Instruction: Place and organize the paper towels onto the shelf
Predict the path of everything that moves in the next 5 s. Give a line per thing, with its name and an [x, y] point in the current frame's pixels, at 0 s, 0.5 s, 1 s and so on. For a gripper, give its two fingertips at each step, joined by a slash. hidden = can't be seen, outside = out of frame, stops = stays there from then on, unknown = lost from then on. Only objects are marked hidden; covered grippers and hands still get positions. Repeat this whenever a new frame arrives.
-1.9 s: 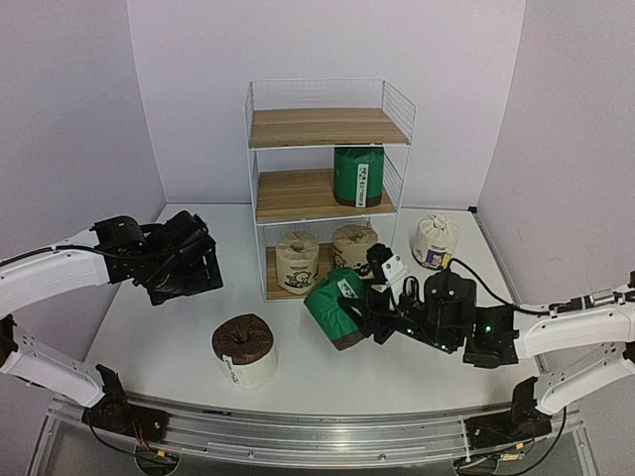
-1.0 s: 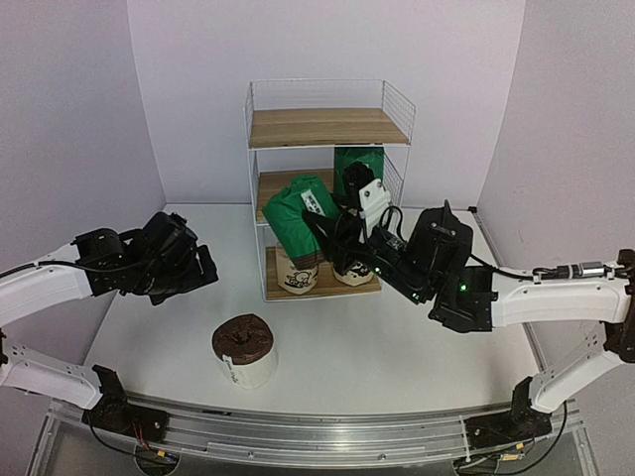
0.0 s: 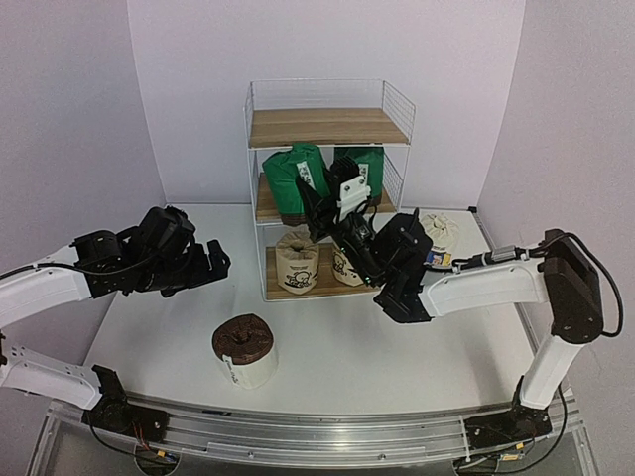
robot's right gripper: [301, 178]/[319, 170] [297, 182]/[313, 174] [291, 174]/[307, 168] [292, 174]/[307, 168] [307, 182]/[321, 177] [305, 195]/[323, 190] [300, 185]/[317, 181] [289, 182]/[308, 178] [281, 182]/[310, 177] [263, 205]/[306, 190] [302, 219]/[354, 204]

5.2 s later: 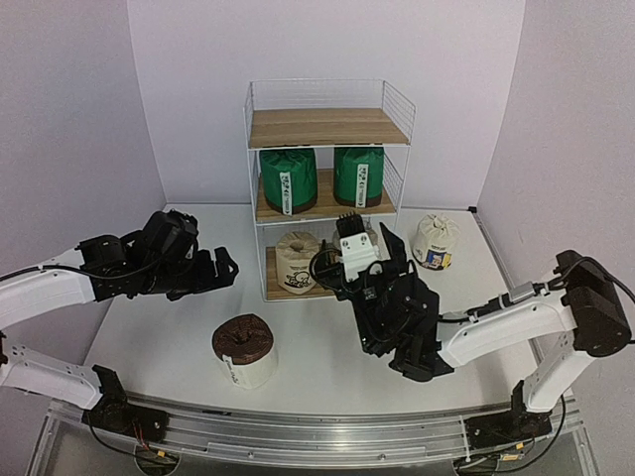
cream cartoon-printed paper roll: [435, 242] [435, 242] [435, 242] [435, 242] [435, 242] [434, 242] [432, 239] [429, 232] [434, 224] [441, 216] [449, 208]
robot's left gripper: [197, 281]/[236, 270] [203, 280]/[242, 270] [209, 280]/[249, 273] [202, 270]/[241, 262] [193, 280]/[231, 269] [194, 285]/[233, 274] stops
robot's right gripper: [329, 241]/[381, 226] [412, 219]/[467, 221] [339, 212]/[356, 170] [330, 276]/[319, 223] [427, 275]/[464, 271] [429, 246]/[457, 246] [427, 252]/[454, 248] [424, 240]/[451, 236] [430, 233]/[446, 231] [438, 235]/[448, 234] [451, 214]/[460, 213]

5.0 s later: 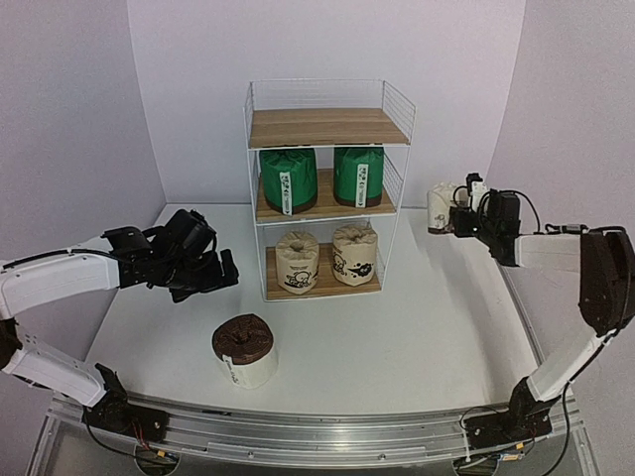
cream cartoon-printed paper roll: [449, 208] [472, 141] [407, 54] [337, 63] [331, 89] [359, 92] [368, 95] stops
robot's left gripper: [197, 287]/[236, 274] [200, 281]/[239, 268] [205, 273]/[243, 260] [202, 278]/[241, 265] [199, 281]/[237, 267] [199, 283]/[236, 269] [196, 288]/[233, 274] [198, 302]/[236, 291] [200, 315]/[239, 307] [209, 333]/[240, 327] [213, 342]/[240, 337]
robot's right gripper: [453, 211]/[461, 211] [480, 143]/[488, 145] [464, 16]/[469, 19] [326, 81]/[335, 79] [342, 95]/[352, 93] [365, 104]/[374, 103] [369, 122]/[404, 121] [369, 169]/[408, 160] [372, 279]/[401, 269] [365, 312]/[395, 305] [368, 317]/[399, 310]

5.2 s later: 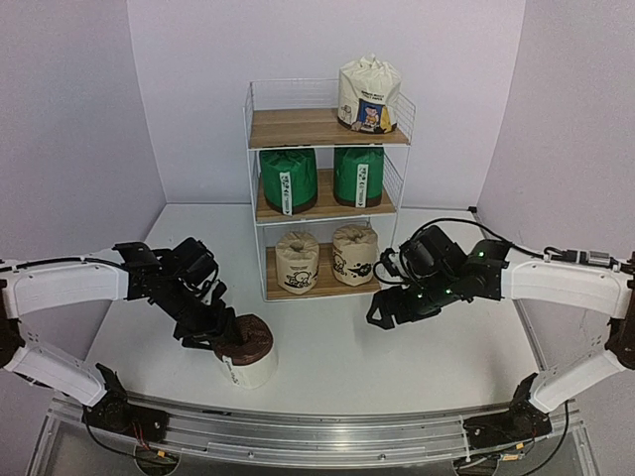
cream paper roll with brown base: [245, 350] [255, 347] [294, 320] [311, 369] [311, 385] [314, 393] [311, 394] [311, 391] [318, 377] [325, 327] [297, 183]
robot's left gripper: [216, 347]/[241, 343] [233, 340]/[245, 339] [279, 304]/[284, 310] [310, 342]/[307, 351] [314, 358]/[310, 368] [318, 365]/[314, 374] [317, 365]/[313, 374] [317, 362]/[313, 371] [335, 310]/[327, 350] [271, 205]/[304, 242] [191, 214]/[238, 218]
robot's right gripper: [369, 319]/[399, 312] [368, 320]/[395, 310] [360, 354]/[361, 320] [346, 367]/[325, 323] [344, 390]/[319, 361] [336, 391]/[315, 366] [330, 392]/[314, 374] [322, 380]/[321, 378] [331, 378]/[330, 377] [340, 342]/[339, 340] [315, 190]/[315, 188]

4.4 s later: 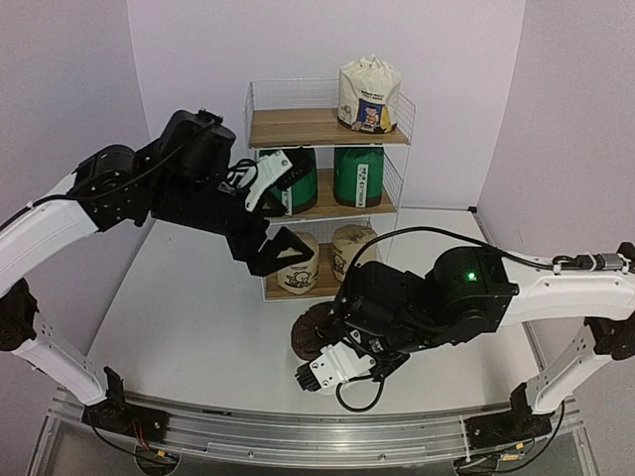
cream paper roll with brown base: [328, 346] [301, 202] [287, 125] [287, 118] [331, 125] [338, 157] [342, 157] [344, 158] [336, 172] [334, 174] [331, 182]
robot's left gripper: [286, 214]/[311, 256] [194, 211]/[241, 217] [183, 233]/[230, 234] [196, 230]/[236, 231] [249, 157]/[259, 181] [283, 153]/[290, 185] [290, 161]/[313, 181] [297, 160]/[322, 180] [296, 160]/[324, 183] [306, 170]/[321, 183] [310, 178]/[319, 186]
robot's right gripper: [341, 348]/[340, 347] [318, 221]/[318, 219] [303, 116]/[304, 114] [303, 113]/[304, 112] [372, 119]/[373, 118] [370, 175]/[370, 175] [380, 168]/[380, 168] [377, 169]/[378, 169] [368, 182]/[369, 182] [365, 184]/[366, 184] [358, 186]/[370, 185]

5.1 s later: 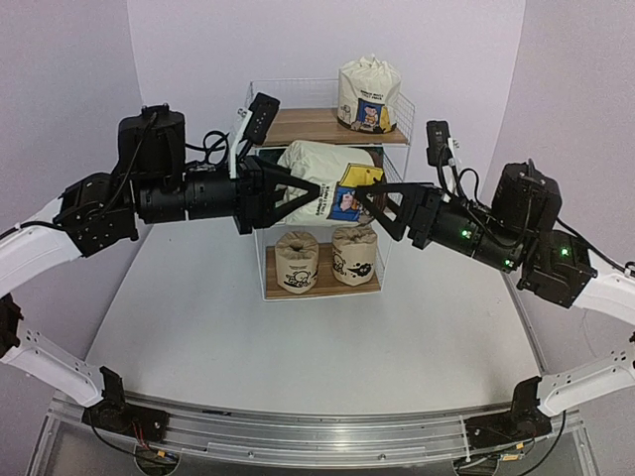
cream paper roll with brown base: [330, 183] [333, 103] [316, 109] [302, 114] [311, 111] [320, 105] [322, 103] [319, 102] [313, 100] [299, 97] [285, 96]
robot's left gripper: [310, 182]/[319, 190] [316, 106]/[325, 118] [303, 114]/[312, 131] [288, 106]/[299, 124] [275, 69]/[297, 96] [281, 75]/[303, 98] [269, 92]/[300, 119] [202, 112]/[249, 128] [182, 174]/[222, 177] [188, 181]/[229, 183] [182, 186]/[223, 186]
robot's right gripper: [358, 190]/[375, 189] [414, 220]/[439, 219] [406, 233]/[436, 231] [405, 233]/[436, 232] [408, 235]/[439, 234] [414, 234]/[444, 234] [339, 181]/[375, 171] [318, 127]/[355, 120] [319, 110]/[341, 108] [302, 108]/[320, 105] [294, 119]/[315, 113]

